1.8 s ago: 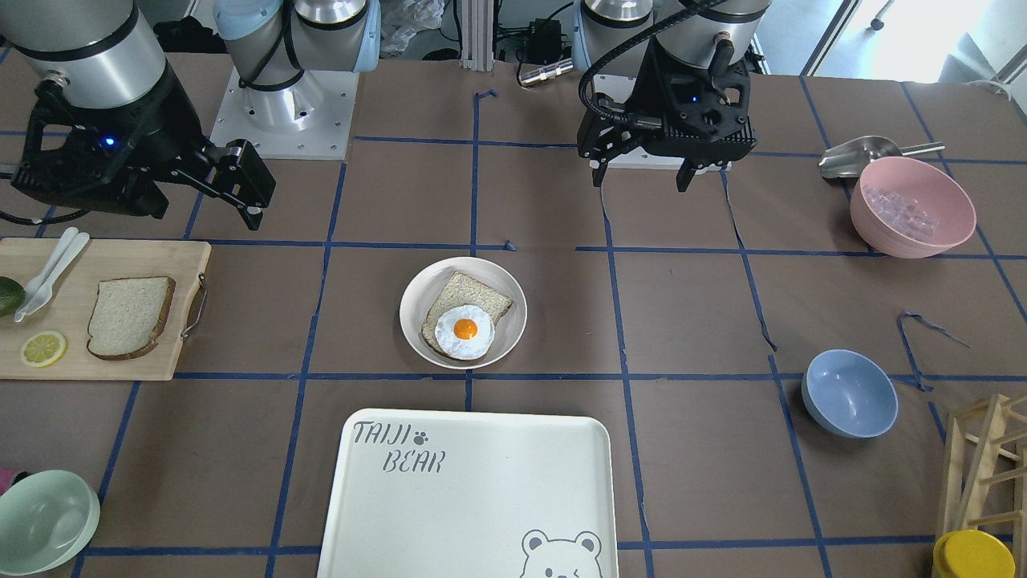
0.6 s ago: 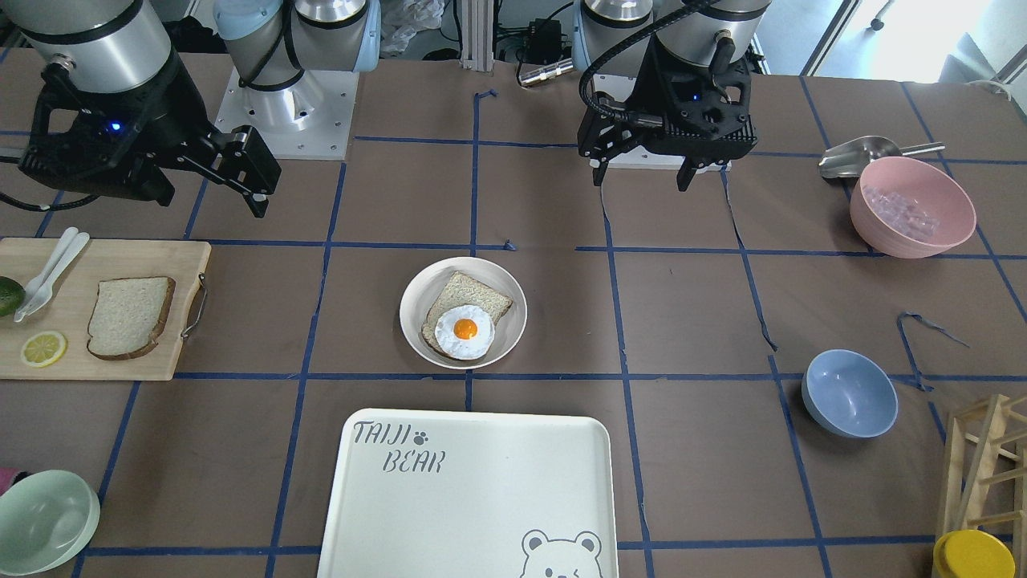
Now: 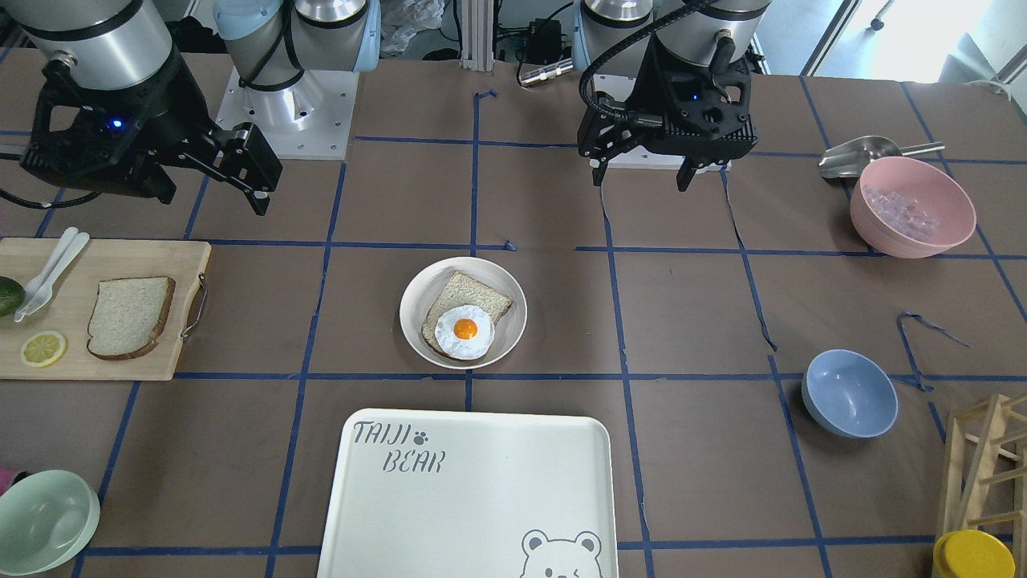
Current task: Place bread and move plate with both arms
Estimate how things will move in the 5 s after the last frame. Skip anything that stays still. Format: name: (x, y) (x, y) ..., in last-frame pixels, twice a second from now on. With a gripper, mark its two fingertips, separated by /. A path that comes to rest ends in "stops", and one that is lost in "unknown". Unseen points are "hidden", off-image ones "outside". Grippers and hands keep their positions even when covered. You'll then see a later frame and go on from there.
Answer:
robot's right gripper: (264, 206)/(178, 196) (267, 204)/(184, 193) (259, 209)/(175, 196) (219, 251)/(141, 230) (197, 283)/(131, 264) (176, 309)/(130, 293) (167, 324)/(121, 307) (169, 333)/(124, 316) (169, 338)/(131, 323) (167, 339)/(136, 327) (154, 338)/(139, 331)

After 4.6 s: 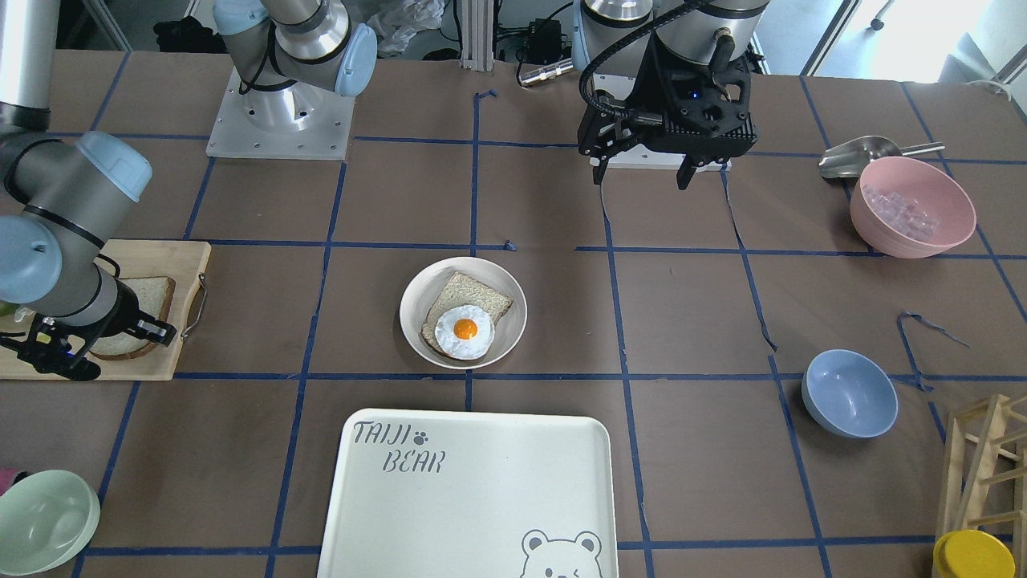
bread slice with brown crust: (130, 316) (127, 314) (125, 312) (124, 311) (124, 311) (124, 311) (124, 311) (124, 311) (122, 309) (122, 306) (139, 295)
robot's right gripper: (166, 339)/(135, 327) (151, 336)/(141, 331) (144, 319)/(140, 317) (138, 311)/(138, 310) (157, 316)/(134, 306) (162, 325)/(128, 311) (161, 329)/(131, 316) (161, 329)/(136, 318) (150, 324)/(147, 323) (141, 315)/(138, 314) (129, 299)/(126, 298)

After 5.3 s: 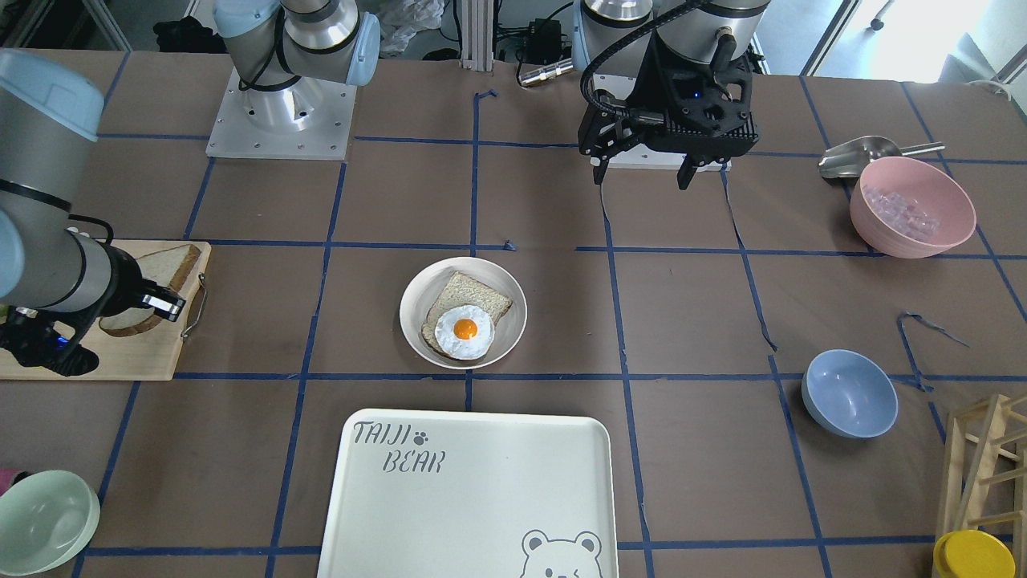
bread slice with brown crust: (149, 289) (277, 293) (383, 297) (444, 303) (464, 306) stops
robot's left gripper: (677, 184)/(600, 179) (677, 184)/(600, 179) (677, 184)/(600, 179) (677, 184)/(601, 179) (677, 184)/(601, 179) (677, 184)/(601, 179) (684, 186)/(608, 182) (673, 222)/(601, 221) (612, 270)/(553, 277) (573, 288)/(521, 296) (556, 303)/(510, 311)
robot's right gripper: (169, 297)/(166, 296) (324, 298)/(321, 297) (439, 306)/(437, 305) (472, 308)/(470, 306) (480, 317)/(477, 315) (496, 329)/(458, 299) (433, 318)/(374, 291) (344, 260)/(269, 250) (326, 236)/(246, 237) (292, 229)/(209, 231) (269, 215)/(184, 218)

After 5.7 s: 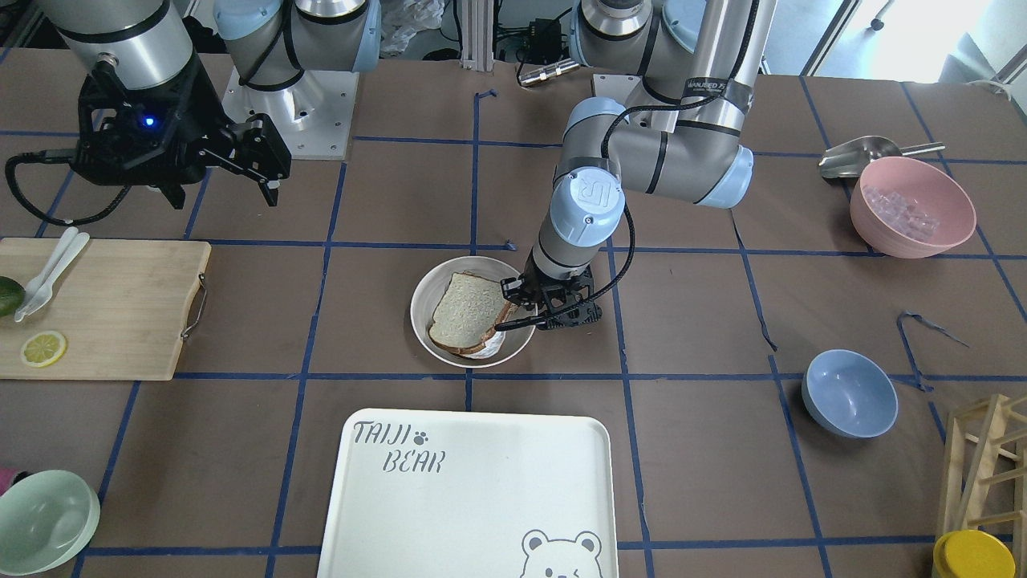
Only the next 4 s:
bread slice with brown crust: (467, 311) (477, 329) (486, 346) (485, 381) (473, 435) (461, 489) stops
round white plate: (473, 311) (486, 327) (498, 343) (498, 378) (487, 433) (475, 487) (466, 489) stops
bread slice topped with fried egg: (477, 316) (488, 333) (500, 350) (500, 385) (489, 438) (478, 492) stops
robot's left gripper: (531, 313)/(527, 313) (531, 312)/(528, 312) (551, 318)/(549, 318) (576, 373)/(574, 373) (564, 453)/(562, 454) (541, 474)/(539, 475) (541, 476)/(533, 477) (586, 419)/(533, 425) (628, 285)/(560, 289)

